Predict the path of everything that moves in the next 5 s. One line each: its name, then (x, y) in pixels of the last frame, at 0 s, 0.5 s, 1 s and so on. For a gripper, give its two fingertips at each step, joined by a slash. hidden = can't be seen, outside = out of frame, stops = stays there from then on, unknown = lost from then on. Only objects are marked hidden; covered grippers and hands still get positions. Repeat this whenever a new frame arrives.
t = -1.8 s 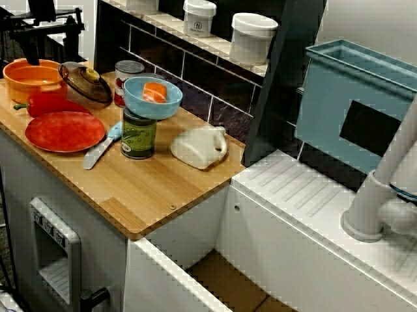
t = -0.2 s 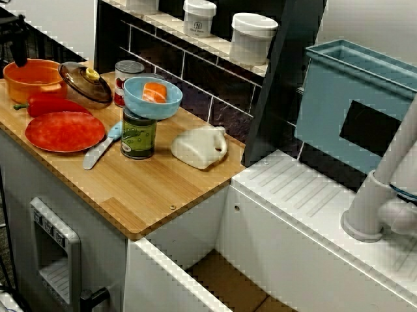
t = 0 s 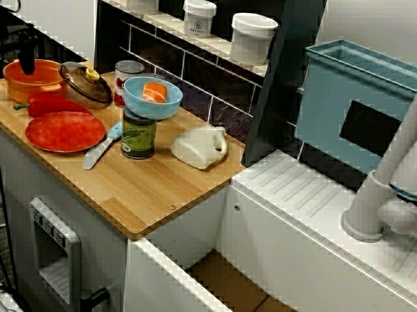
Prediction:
orange pot: (36, 81) (41, 80) (45, 80) (52, 76) (50, 60) (43, 38) (48, 31) (57, 32) (71, 38) (83, 43) (82, 36)
dark pot lid with yellow knob: (85, 83) (88, 81) (89, 81) (93, 77) (96, 78) (99, 84) stops
black robot gripper: (0, 83)/(29, 73) (8, 89)/(43, 79) (12, 98)/(47, 82) (21, 93)/(40, 82) (17, 75)/(29, 68) (12, 52)/(22, 47) (15, 47)/(26, 42) (24, 48)/(35, 43) (37, 54)/(48, 49) (47, 58)/(59, 54) (43, 52)/(57, 49)

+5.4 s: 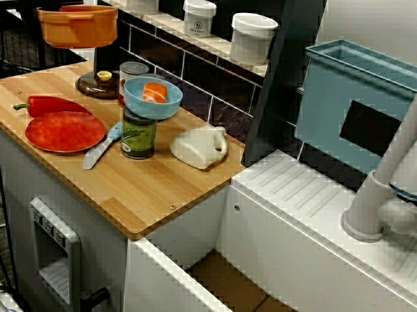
orange pot: (78, 27) (79, 41) (92, 60) (109, 67) (123, 69) (141, 73) (160, 91) (165, 107) (155, 110) (148, 124) (143, 135)
black robot gripper: (36, 44)/(51, 41) (35, 56)/(51, 53) (47, 75)/(64, 73) (62, 82)/(79, 80) (76, 85)/(94, 83) (94, 89)/(112, 87) (115, 105)/(132, 102) (121, 118)/(138, 116) (112, 121)/(130, 119) (106, 133)/(123, 131) (100, 144)/(118, 142)

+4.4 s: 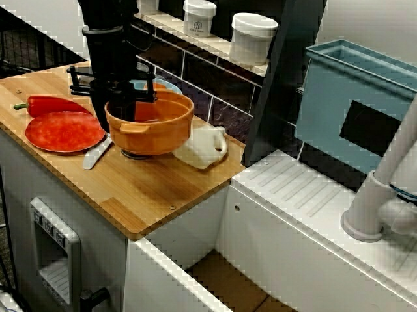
orange pot: (149, 122) (144, 133) (139, 144) (134, 155) (136, 166) (136, 171) (137, 174) (138, 176) stops
black robot gripper: (107, 131)/(124, 129) (101, 142)/(119, 140) (96, 153)/(114, 150) (92, 163)/(110, 160) (94, 174)/(111, 171) (93, 177)/(111, 176) (88, 171)/(113, 171) (82, 165)/(115, 167) (76, 159)/(117, 162) (71, 137)/(114, 138) (66, 102)/(110, 101)

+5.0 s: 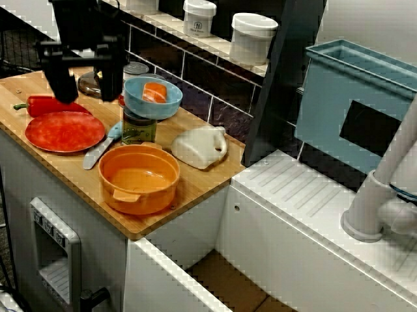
black robot gripper: (66, 102)/(110, 101) (87, 93)/(131, 91) (108, 85)/(151, 82) (121, 80)/(164, 77) (124, 82)/(166, 80) (128, 87)/(170, 85) (132, 91)/(173, 89) (135, 96)/(177, 94) (137, 99)/(179, 99) (140, 99)/(174, 99) (136, 98)/(167, 98)

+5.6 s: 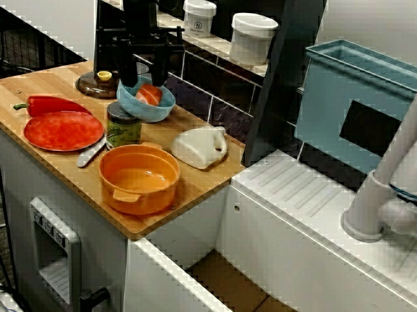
light blue bowl: (146, 99) (151, 113) (154, 125) stops
salmon sushi piece: (149, 96) (168, 113) (184, 129) stops
white toy jug: (199, 147) (208, 149) (216, 150) stops
black robot gripper: (130, 86)/(158, 85) (124, 75)/(153, 73) (119, 67)/(149, 64) (107, 69)/(136, 66) (94, 69)/(123, 65) (80, 65)/(110, 60) (74, 68)/(103, 63) (71, 78)/(98, 74) (60, 87)/(85, 85) (36, 87)/(71, 84) (37, 80)/(67, 80)

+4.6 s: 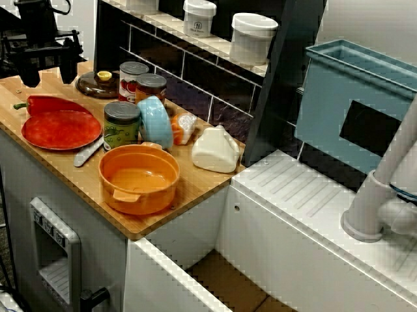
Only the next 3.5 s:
red chili pepper: (52, 107) (52, 107) (52, 107) (52, 107) (52, 106) (51, 104) (51, 98) (51, 92)
black robot gripper: (31, 86)/(68, 83) (38, 78)/(66, 80) (42, 75)/(63, 81) (37, 84)/(59, 92) (32, 94)/(54, 104) (27, 100)/(50, 113) (28, 97)/(49, 109) (29, 94)/(48, 105)

